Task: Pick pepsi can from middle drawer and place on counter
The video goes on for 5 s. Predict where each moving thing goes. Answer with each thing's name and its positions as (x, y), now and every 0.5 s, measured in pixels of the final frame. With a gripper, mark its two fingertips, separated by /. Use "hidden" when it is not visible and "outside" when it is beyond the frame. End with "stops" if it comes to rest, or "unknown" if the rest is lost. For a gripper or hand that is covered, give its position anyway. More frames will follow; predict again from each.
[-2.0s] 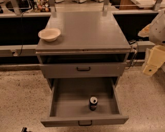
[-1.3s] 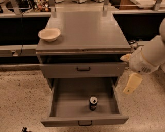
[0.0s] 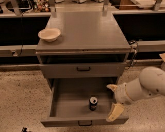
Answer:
blue pepsi can: (93, 104) (93, 104) (93, 104) (93, 104) (93, 104) (93, 104) (93, 104) (93, 104) (93, 102) (94, 102) (97, 102)
robot gripper: (107, 86)/(108, 120) (102, 86)/(103, 117) (100, 87)/(99, 116) (99, 89)/(95, 116) (98, 90)/(93, 116) (99, 89)/(94, 113) (99, 88)/(94, 112) (95, 91)/(92, 108) (92, 94)/(90, 104) (93, 94)/(91, 103) (96, 94)/(94, 103)

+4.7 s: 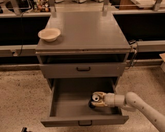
blue pepsi can: (94, 101) (99, 100) (105, 95) (113, 83) (121, 70) (124, 59) (120, 51) (113, 38) (108, 34) (106, 33) (104, 35)
robot gripper: (93, 94)/(92, 103) (98, 92)/(96, 102) (103, 86)/(103, 97) (110, 74)/(111, 85) (119, 60)/(120, 71) (123, 48)/(123, 60) (120, 38)/(120, 50) (113, 26)/(112, 38) (108, 22)/(106, 32) (106, 22)/(102, 30) (104, 24)/(101, 31)

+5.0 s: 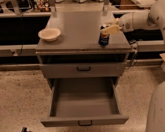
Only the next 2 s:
robot gripper: (104, 24)/(101, 31) (104, 24)/(100, 32) (103, 24)/(99, 32) (107, 21)/(102, 34) (112, 17)/(105, 36)

